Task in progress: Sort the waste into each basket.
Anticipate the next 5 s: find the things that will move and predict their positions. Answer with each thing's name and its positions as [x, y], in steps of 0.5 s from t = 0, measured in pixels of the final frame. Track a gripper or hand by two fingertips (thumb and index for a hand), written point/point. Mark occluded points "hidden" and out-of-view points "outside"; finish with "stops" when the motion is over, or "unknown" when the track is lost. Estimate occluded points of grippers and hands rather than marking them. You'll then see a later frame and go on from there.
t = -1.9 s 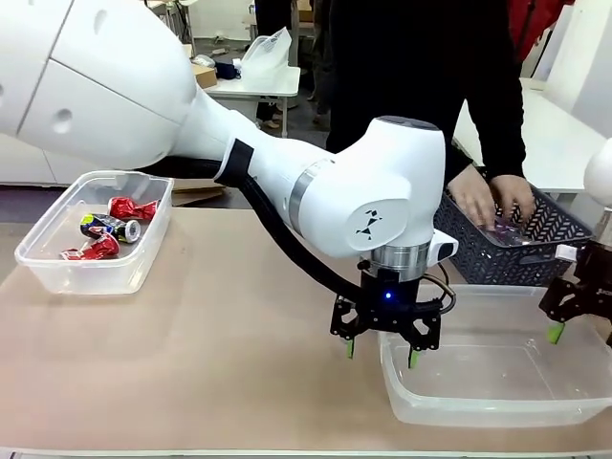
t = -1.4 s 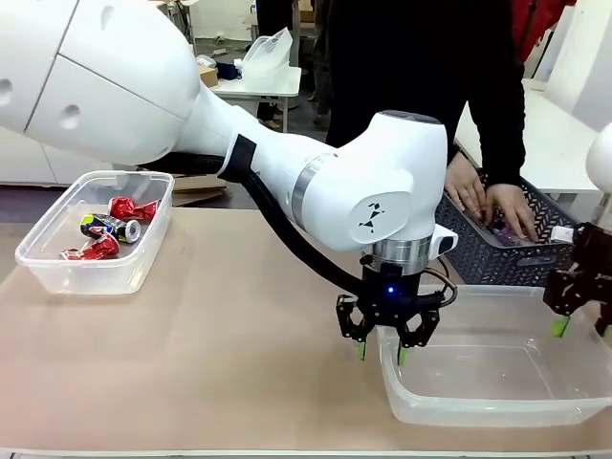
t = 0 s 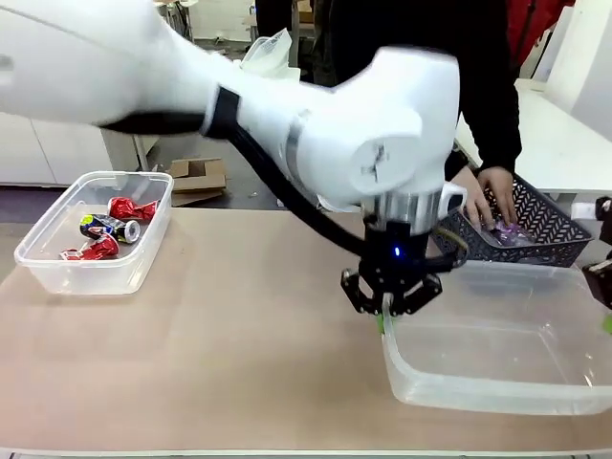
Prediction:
large clear plastic bin: [507, 338] [481, 274] [471, 272] [412, 246] [370, 230] [346, 217] stops
plastic bottle with pink label: [510, 236] [507, 236] [507, 236] [505, 236] [504, 237] [503, 237] [502, 236] [501, 234] [452, 214] [403, 193] [354, 172]
hand on the left: [491, 212]/[493, 229] [501, 207]/[501, 227] [492, 205]/[497, 226] [495, 210]/[497, 233] [489, 209]/[491, 229] [496, 212]/[505, 232] [510, 217]/[526, 241] [507, 215]/[514, 240] [456, 191]/[457, 215] [405, 167]/[401, 189] [355, 143]/[344, 164]
hand on the right: [480, 198]/[508, 224] [483, 178]/[498, 195] [481, 191]/[499, 212] outside outside [483, 196]/[498, 217] [490, 193]/[502, 207] [488, 193]/[498, 207] [492, 209]/[511, 219] [495, 224]/[523, 231] [499, 240]/[535, 243]
robot's left gripper: [390, 333]/[386, 333] [352, 275]/[348, 275] [337, 270]/[333, 270] [285, 242]/[281, 242] [223, 226]/[219, 226] [234, 214]/[231, 214] [236, 205]/[233, 205] stops
robot's right gripper: outside/[610, 334] [602, 271]/[596, 270] [582, 256]/[576, 256] [508, 233]/[503, 233] [428, 201]/[423, 201] [450, 208]/[446, 208] [455, 211]/[450, 210] stops

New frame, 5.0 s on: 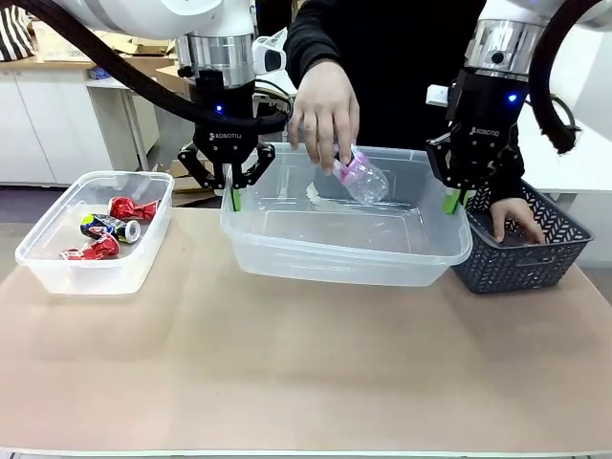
plastic bottle with pink label: [354, 172] [328, 243] [323, 258] [325, 258] [326, 258] [326, 258] [309, 255] [297, 240] [297, 240] [297, 241] [299, 236]
crumpled clear plastic cup: [515, 242] [459, 141] [370, 125] [381, 192] [391, 221] [393, 228] [392, 234] [397, 240] [397, 240] [397, 240] [396, 233]
large clear bottle: [491, 240] [491, 240] [491, 240] [494, 195] [399, 106] [346, 117] [356, 180] [348, 204] stops
hand on the left: [355, 143]/[344, 164] [423, 84]/[422, 124] [369, 112]/[366, 137] [385, 119]/[374, 136] [359, 74]/[339, 95] [344, 65]/[324, 67] [341, 137]/[333, 161] [384, 61]/[400, 75] [336, 82]/[353, 110] [288, 102]/[307, 146] [274, 113]/[297, 159]
hand on the right: [499, 240]/[535, 243] [451, 132]/[464, 153] [470, 192]/[482, 215] [474, 180]/[487, 199] [429, 119]/[420, 145] [408, 104]/[395, 127] [421, 109]/[406, 130] outside outside [432, 111]/[385, 172] [431, 113]/[386, 172]

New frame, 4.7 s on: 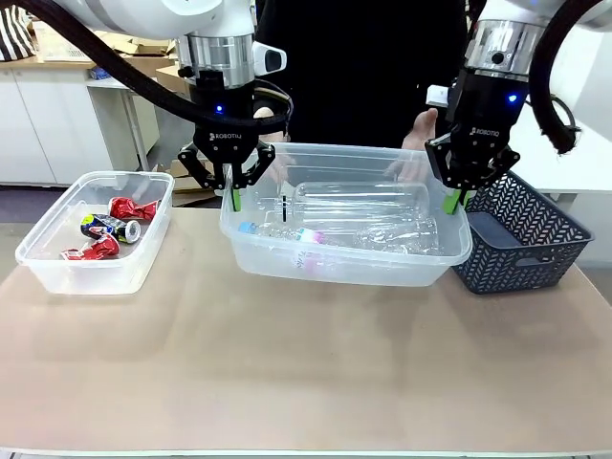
large clear plastic bin: [345, 215] [343, 207] [333, 164] [335, 167] [336, 167] [333, 169] [331, 172] [329, 174] [329, 174] [332, 175] [322, 176]
plastic bottle with pink label: [297, 241] [299, 232] [299, 190] [302, 194] [302, 194] [301, 195] [300, 198] [300, 200] [301, 199] [302, 199] [295, 196]
crumpled clear plastic cup: [397, 240] [395, 229] [381, 182] [381, 182] [381, 182] [379, 183] [375, 186] [371, 190] [369, 194] [371, 196] [357, 197]
large clear bottle: [348, 205] [345, 197] [337, 158] [338, 159] [338, 160] [338, 161] [336, 164] [335, 167] [335, 168] [338, 169] [330, 170]
hand on the left: [269, 110]/[289, 161] [278, 115]/[303, 159] [275, 114]/[288, 150] [279, 120]/[290, 154] [279, 120]/[291, 154] [274, 116]/[290, 155] [271, 115]/[289, 159] [265, 119]/[286, 164] [259, 124]/[284, 167] [267, 129]/[288, 165] [266, 129]/[285, 164]
hand on the right: [432, 111]/[385, 172] [429, 114]/[386, 171] [411, 129]/[383, 166] [409, 129]/[382, 167] [409, 129]/[382, 167] [409, 129]/[381, 169] [407, 128]/[382, 171] [400, 127]/[382, 171] [394, 125]/[382, 170] [400, 127]/[387, 172] [396, 132]/[381, 180]
robot's left gripper: [236, 207]/[232, 207] [236, 198]/[233, 198] [245, 154]/[242, 154] [252, 163]/[250, 163] [251, 159]/[248, 159] [266, 156]/[233, 157] [264, 160]/[236, 161] [270, 155]/[226, 156] [270, 150]/[225, 151] stops
robot's right gripper: [454, 211]/[449, 211] [449, 200]/[445, 200] [425, 160]/[421, 159] [423, 160]/[419, 159] [423, 159]/[419, 158] [433, 160]/[410, 154] [440, 161]/[402, 151] [439, 157]/[398, 145] [439, 154]/[398, 142] [438, 156]/[397, 144] [441, 152]/[400, 139]

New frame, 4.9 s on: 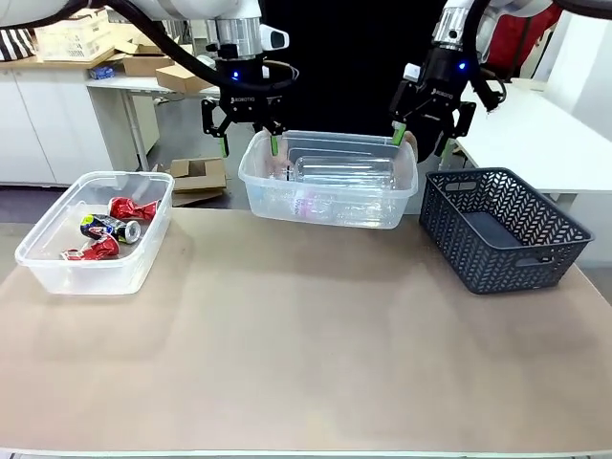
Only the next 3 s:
large clear plastic bin: [328, 180] [297, 161] [249, 188] [219, 222] [212, 232] stops
plastic bottle with pink label: [299, 202] [280, 172] [236, 190] [207, 218] [203, 226] stops
crumpled clear plastic cup: [366, 202] [322, 180] [249, 210] [204, 247] [196, 257] stops
large clear bottle: [336, 173] [306, 159] [265, 189] [238, 223] [230, 234] stops
hand on the left: [267, 131]/[289, 168] [262, 123]/[270, 148] [256, 142]/[267, 162] [248, 166]/[256, 183] [245, 176]/[243, 189] [251, 178]/[247, 191] [256, 180]/[251, 192]
hand on the right: [404, 132]/[388, 181] [367, 130]/[351, 176] [338, 152]/[325, 182] [352, 179]/[345, 194] [379, 193]/[377, 203] [389, 199]/[386, 208] [398, 205]/[396, 212]
robot's left gripper: [272, 153]/[228, 154] [234, 93]/[194, 127] [158, 94]/[150, 146] [169, 78]/[156, 131] stops
robot's right gripper: [439, 155]/[398, 143] [503, 138]/[476, 93] [550, 144]/[557, 75] [544, 134]/[549, 62] stops

